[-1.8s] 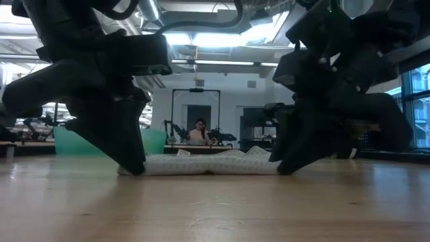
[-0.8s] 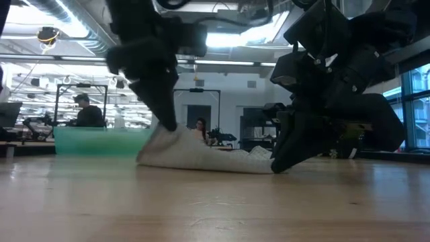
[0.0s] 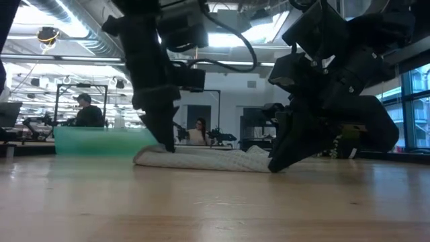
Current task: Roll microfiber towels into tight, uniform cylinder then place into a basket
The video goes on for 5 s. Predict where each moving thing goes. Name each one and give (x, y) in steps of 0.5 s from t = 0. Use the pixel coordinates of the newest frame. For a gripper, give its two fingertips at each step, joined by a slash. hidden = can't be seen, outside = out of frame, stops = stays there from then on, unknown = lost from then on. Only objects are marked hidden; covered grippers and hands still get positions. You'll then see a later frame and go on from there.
white waffle-weave towel: (204, 160) (211, 149) (208, 149) (199, 137) (184, 145) (168, 153) (167, 156) (169, 157) stops
robot's left gripper: (169, 153)/(169, 153) (164, 158)/(164, 158) (161, 150)/(161, 150) (133, 156)/(133, 156) (117, 155)/(117, 155) (101, 146)/(101, 146) (114, 145)/(114, 145) (121, 147)/(120, 148) (123, 145)/(122, 149) (134, 111)/(135, 112) (128, 99)/(128, 98)
robot's right gripper: (280, 177)/(279, 177) (266, 126)/(265, 126) (261, 125)/(260, 125) (253, 85)/(252, 85) (227, 109)/(226, 109) (220, 129)/(220, 130) (228, 154)/(228, 155) (228, 154)/(227, 156) (221, 147)/(221, 151) (222, 128)/(220, 131) (238, 140)/(225, 137)

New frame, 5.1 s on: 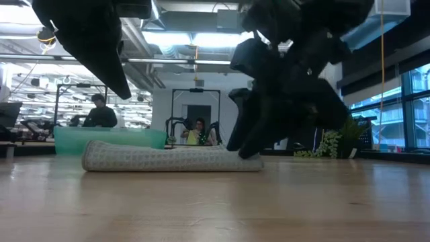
white waffle-weave towel: (172, 158) (177, 158) (178, 157) (183, 152) (188, 148) (199, 141) (203, 140) (210, 139) (217, 136) (221, 142) (216, 142)
robot's left gripper: (127, 98)/(127, 98) (129, 97)/(129, 96) (133, 96)/(133, 96) (138, 122)/(137, 126) (128, 121)/(125, 126) (133, 118)/(129, 123) (164, 132)/(162, 137) (179, 131)/(178, 137) (166, 96)/(165, 99) (156, 62)/(153, 61) (154, 85)/(146, 82)
robot's right gripper: (242, 153)/(230, 148) (251, 172)/(240, 164) (246, 169)/(245, 168) (251, 158)/(250, 159) (238, 131)/(238, 132) (235, 118)/(235, 120) (235, 116)/(235, 118) (238, 117)/(238, 119) (248, 104)/(248, 107) (268, 113)/(267, 115) (262, 111)/(261, 114)

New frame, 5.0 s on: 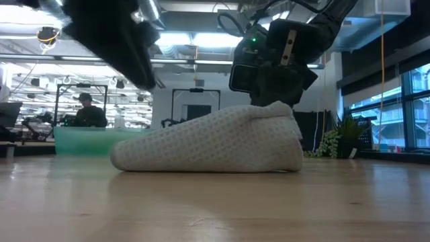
white waffle-weave towel: (216, 142) (218, 142) (220, 143) (217, 147) (208, 147) (207, 149) (214, 152) (218, 155) (222, 148) (215, 152) (215, 152)
robot's left gripper: (154, 85)/(146, 82) (147, 122)/(140, 123) (150, 157)/(145, 162) (150, 146)/(150, 146) (162, 122)/(162, 122) (161, 124)/(161, 124) (176, 134)/(176, 134) (181, 160)/(181, 160) (178, 162)/(178, 162) (175, 163)/(175, 163) (174, 163)/(174, 163)
robot's right gripper: (262, 111)/(261, 114) (261, 111)/(261, 113) (260, 113)/(259, 115) (264, 129)/(263, 132) (267, 149)/(266, 151) (275, 171)/(274, 172) (275, 174)/(275, 176) (275, 159)/(274, 161) (259, 129)/(259, 131) (251, 148)/(252, 149) (250, 151)/(251, 158)

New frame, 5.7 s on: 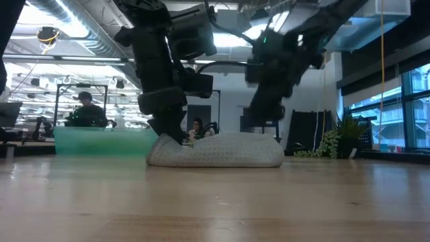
white waffle-weave towel: (215, 151) (215, 151) (209, 153) (207, 154) (206, 154) (205, 154) (205, 154) (204, 154) stops
robot's left gripper: (173, 163)/(173, 163) (173, 163)/(173, 163) (171, 159)/(171, 159) (163, 147)/(163, 147) (163, 145)/(163, 148) (164, 117)/(165, 118) (175, 109)/(176, 110) (159, 111)/(158, 112) (159, 111)/(160, 111) (162, 112)/(164, 112) (172, 119)/(174, 122)
robot's right gripper: (251, 113)/(252, 124) (253, 108)/(246, 120) (249, 156)/(243, 160) (247, 157)/(242, 161) (246, 155)/(241, 160) (246, 156)/(241, 160) (242, 155)/(236, 158) (240, 154)/(235, 156) stops

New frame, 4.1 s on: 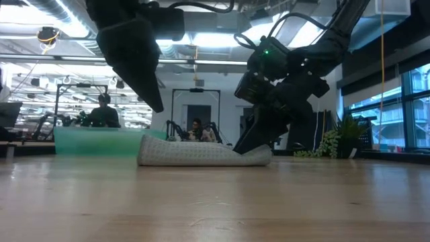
white waffle-weave towel: (203, 153) (202, 153) (201, 153) (200, 153) (200, 153) (200, 153) (200, 153) (199, 153) (198, 151) (196, 149) (188, 130)
robot's left gripper: (160, 111)/(160, 111) (163, 111)/(165, 111) (173, 122)/(176, 127) (181, 125)/(185, 130) (185, 150)/(186, 158) (184, 161)/(184, 169) (185, 160)/(185, 170) (185, 162)/(184, 168) (182, 166)/(182, 167) (181, 166)/(181, 167) (176, 139)/(176, 140)
robot's right gripper: (240, 153)/(234, 156) (240, 153)/(234, 156) (239, 152)/(234, 155) (236, 149)/(230, 152) (234, 147)/(229, 150) (234, 147)/(229, 150) (234, 147)/(229, 150) (234, 147)/(229, 150) (234, 146)/(228, 150) (230, 121)/(223, 129) (261, 70)/(251, 76)

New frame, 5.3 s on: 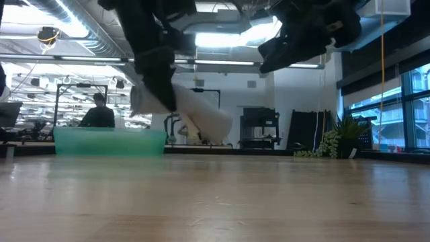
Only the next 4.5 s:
white waffle-weave towel: (183, 112) (159, 88) (135, 100) (124, 119) (122, 128) (120, 131) (117, 134) (116, 135) stops
robot's left gripper: (174, 113)/(174, 113) (151, 88)/(151, 88) (126, 96)/(126, 97) (117, 117)/(116, 118) (115, 125)/(113, 126) (114, 127)/(111, 129) (107, 132)/(104, 133) stops
robot's right gripper: (275, 64)/(262, 70) (277, 68)/(263, 73) (277, 68)/(263, 73) (277, 68)/(263, 73) (273, 65)/(259, 69) (272, 72)/(258, 76) (249, 80)/(243, 79) stops

